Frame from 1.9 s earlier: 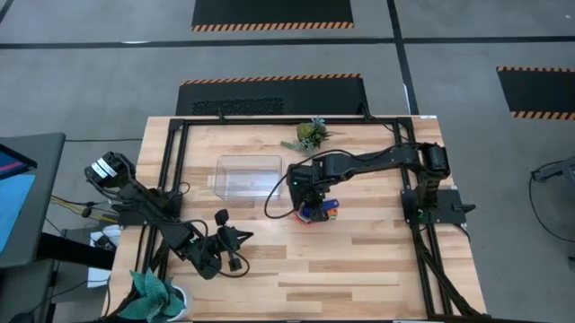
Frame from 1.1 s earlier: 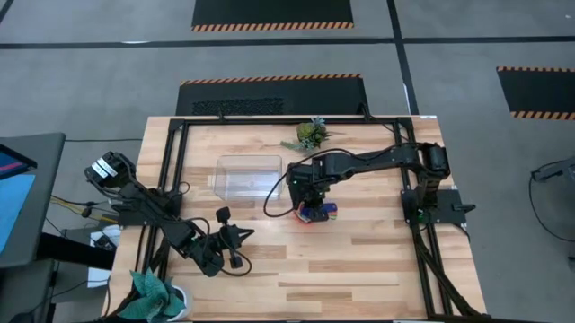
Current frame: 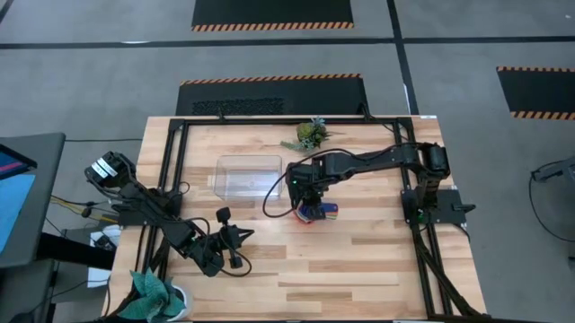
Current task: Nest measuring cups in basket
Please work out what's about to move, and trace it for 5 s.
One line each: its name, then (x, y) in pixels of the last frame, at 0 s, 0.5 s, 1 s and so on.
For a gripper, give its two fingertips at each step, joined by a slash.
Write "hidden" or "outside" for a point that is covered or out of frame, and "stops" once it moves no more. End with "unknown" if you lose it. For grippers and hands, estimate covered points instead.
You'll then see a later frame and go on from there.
blue measuring cup: (316, 209) (316, 208) (316, 208) (316, 208) (316, 208) (316, 208) (310, 215) (301, 226) stops
multicoloured nested measuring cups: (313, 213) (313, 213) (313, 213) (313, 213) (313, 213) (313, 213) (307, 218) (299, 229) stops
robot's right gripper: (303, 205)/(302, 201) (315, 199)/(314, 194) (349, 183)/(350, 179) (368, 178)/(369, 174) (342, 185)/(343, 182) (325, 185)/(326, 181) (309, 204)/(309, 201) (292, 219)/(292, 216) (302, 232)/(300, 228) (307, 255)/(305, 251) (298, 253)/(294, 246)

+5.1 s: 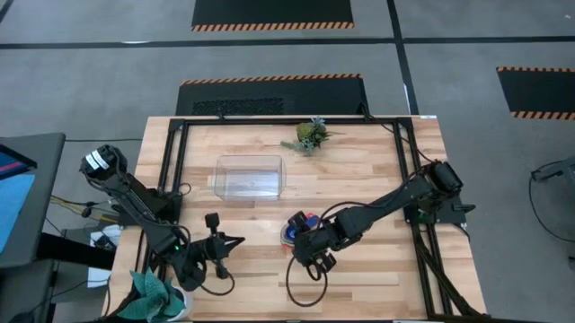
robot's right gripper: (300, 253)/(293, 243) (300, 253)/(291, 240) (301, 250)/(292, 236) (302, 251)/(294, 237) (299, 248)/(293, 233) (298, 250)/(292, 235) (296, 247)/(290, 232) (294, 243)/(290, 232) (294, 241)/(291, 234) stops

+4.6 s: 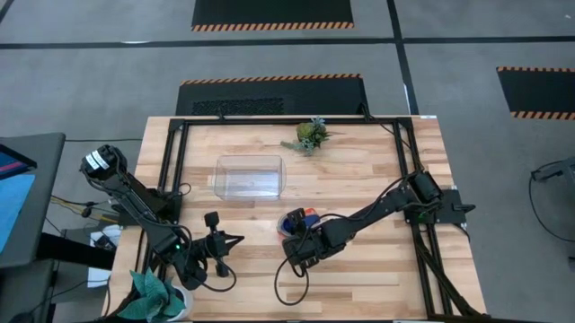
blue measuring cup: (297, 223) (295, 222) (290, 219) (277, 204) (264, 190) (252, 178) (249, 176) (251, 173) (253, 174) (255, 175) (257, 178)
multicoloured nested measuring cups: (294, 226) (291, 225) (287, 221) (273, 207) (260, 193) (248, 182) (245, 179) (248, 177) (251, 177) (253, 179) (256, 182)
robot's left gripper: (244, 237)/(244, 237) (244, 237)/(244, 237) (244, 237)/(244, 237) (244, 237)/(244, 237) (234, 240)/(234, 240) (224, 237)/(224, 237) stops
robot's right gripper: (293, 238)/(291, 232) (292, 238)/(290, 231) (284, 238)/(282, 231) (270, 226)/(268, 219) (255, 206)/(254, 198) (245, 192)/(244, 184) (240, 192)/(239, 184) (240, 186)/(239, 178) (241, 187)/(241, 179) (243, 188)/(243, 181) (244, 190)/(245, 183)

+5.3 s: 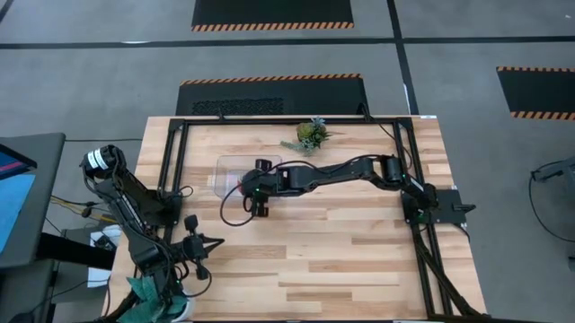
robot's left gripper: (224, 240)/(224, 240) (225, 242)/(225, 242) (225, 242)/(225, 242) (225, 242)/(225, 242) (225, 242)/(225, 242) (225, 241)/(225, 241) (226, 237)/(226, 237) (215, 203)/(215, 203) (212, 182)/(212, 182) (230, 181)/(230, 181) (231, 178)/(231, 178)
robot's right gripper: (247, 192)/(248, 184) (251, 193)/(251, 184) (251, 195)/(252, 184) (251, 198)/(252, 186) (249, 201)/(249, 189) (245, 192)/(246, 181) (269, 200)/(267, 189) (302, 191)/(302, 176) (323, 212)/(321, 200) (339, 208)/(337, 197) (341, 203)/(340, 193)

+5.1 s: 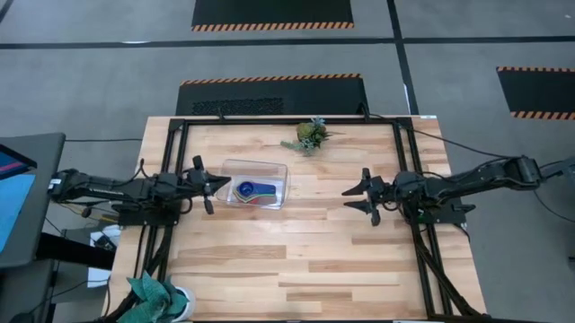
robot's left gripper: (231, 179)/(231, 179) (222, 175)/(222, 175) (221, 180)/(221, 180) (217, 176)/(217, 177) (216, 173)/(216, 173) (215, 173)/(215, 173) (222, 184)/(222, 184) stops
robot's right gripper: (343, 204)/(341, 194) (347, 204)/(345, 194) (356, 201)/(354, 192) (361, 199)/(359, 189) stops

